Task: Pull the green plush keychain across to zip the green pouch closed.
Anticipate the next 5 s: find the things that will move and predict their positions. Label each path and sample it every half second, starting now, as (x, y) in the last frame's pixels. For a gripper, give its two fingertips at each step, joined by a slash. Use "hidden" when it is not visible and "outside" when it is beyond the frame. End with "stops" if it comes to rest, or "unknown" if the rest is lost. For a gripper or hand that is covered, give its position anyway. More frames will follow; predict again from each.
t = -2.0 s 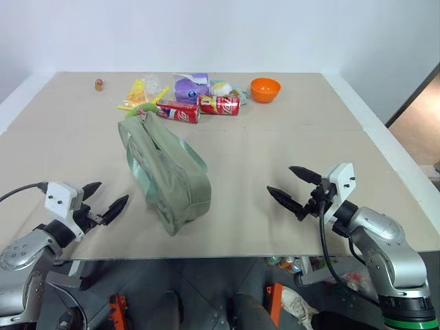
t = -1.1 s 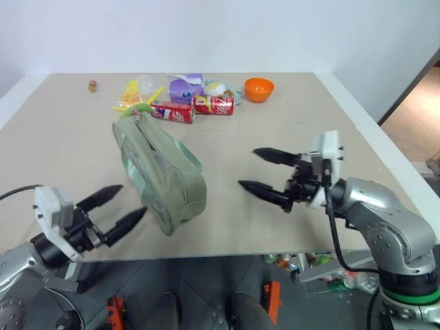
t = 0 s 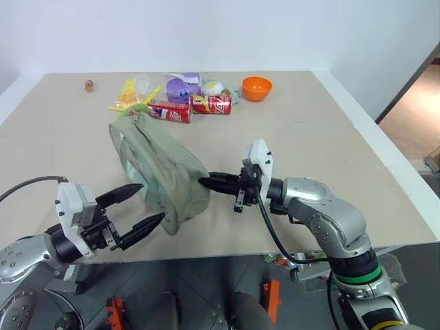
green zippered pouch: (161, 170) (181, 164) (200, 157) (204, 156) (202, 157) (204, 161) (209, 168) (211, 166) stops
green plush ring keychain: (133, 113) (138, 118) (150, 118) (153, 119) (151, 121) (148, 129) (142, 152) (143, 153) (147, 148) (151, 143) (151, 143)
left gripper: (144, 185)/(165, 213) (151, 184)/(172, 212) (158, 178)/(179, 207) (165, 175)/(184, 205) (172, 175)/(188, 206) (174, 174)/(190, 205) (174, 173)/(188, 204) (166, 168)/(183, 197) (157, 162)/(176, 188) (148, 156)/(168, 180) (138, 146)/(153, 160)
right gripper: (204, 174)/(198, 180) (233, 151)/(227, 158) (256, 127)/(249, 141) (265, 118)/(254, 138) (253, 145)/(239, 161) (255, 154)/(246, 163) (260, 147)/(253, 155) (263, 144)/(256, 151) (265, 148)/(258, 154) (266, 152)/(260, 158) (266, 154)/(258, 160)

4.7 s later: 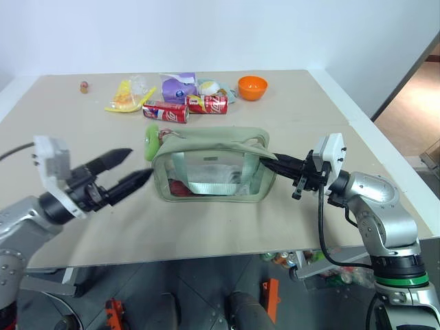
green plush ring keychain: (152, 143) (150, 143) (150, 143) (153, 140) (154, 140) (166, 138) (187, 135) (208, 131) (198, 130) stops
left gripper: (133, 150)/(154, 169) (141, 144)/(152, 154) (148, 141)/(151, 143) (149, 142)/(156, 147) (153, 144)/(159, 149) (166, 143)/(170, 151) (185, 136)/(188, 152) (203, 129)/(206, 152) (174, 131)/(179, 152) (155, 145)/(167, 156) (160, 149)/(166, 151)
right gripper: (267, 153)/(259, 159) (265, 154)/(257, 160) (264, 156)/(256, 161) (265, 157)/(258, 162) (266, 158)/(259, 163) (266, 158)/(259, 164) (266, 158)/(259, 164) (267, 158)/(259, 164) (263, 158)/(256, 164) (261, 158)/(254, 164) (265, 157)/(252, 171)

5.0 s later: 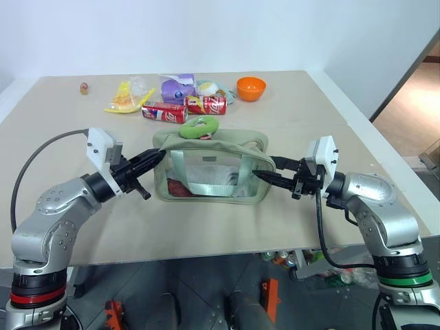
green zippered pouch: (213, 166) (218, 168) (221, 170) (221, 170) (221, 170) (221, 170) (221, 170) (221, 170) (221, 169) (221, 168) (223, 161)
green plush ring keychain: (199, 127) (206, 129) (208, 130) (211, 133) (211, 132) (210, 131) (210, 131) (210, 131) (210, 131) (214, 124) (244, 91)
left gripper: (160, 149)/(166, 151) (167, 152)/(172, 154) (169, 155)/(174, 157) (168, 155)/(173, 157) (167, 155)/(173, 157) (168, 155)/(173, 157) (168, 155)/(174, 157) (168, 155)/(174, 157) (169, 155)/(174, 157) (169, 154)/(174, 156) (168, 145)/(174, 147)
right gripper: (265, 157)/(252, 171) (222, 114)/(212, 145) (204, 112)/(198, 136) (207, 132)/(204, 141) (206, 129)/(203, 144) (206, 119)/(203, 140) (210, 113)/(206, 134) (214, 109)/(209, 128) (217, 113)/(211, 127) (221, 113)/(216, 121) (252, 82)/(246, 88)

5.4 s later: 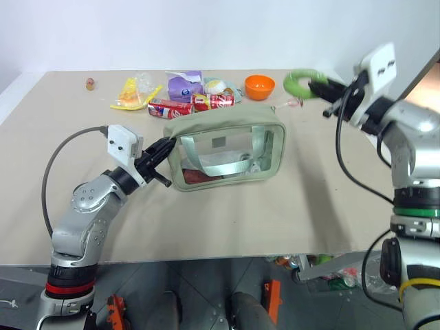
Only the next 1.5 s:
green plush ring keychain: (306, 84) (296, 122) (284, 149) (275, 171)
left gripper: (171, 137)/(177, 139) (163, 139)/(175, 144) (152, 141)/(172, 151) (138, 164)/(164, 176)
right gripper: (312, 79)/(308, 85) (317, 114)/(305, 121) (321, 136)/(301, 147) (322, 168)/(296, 184)

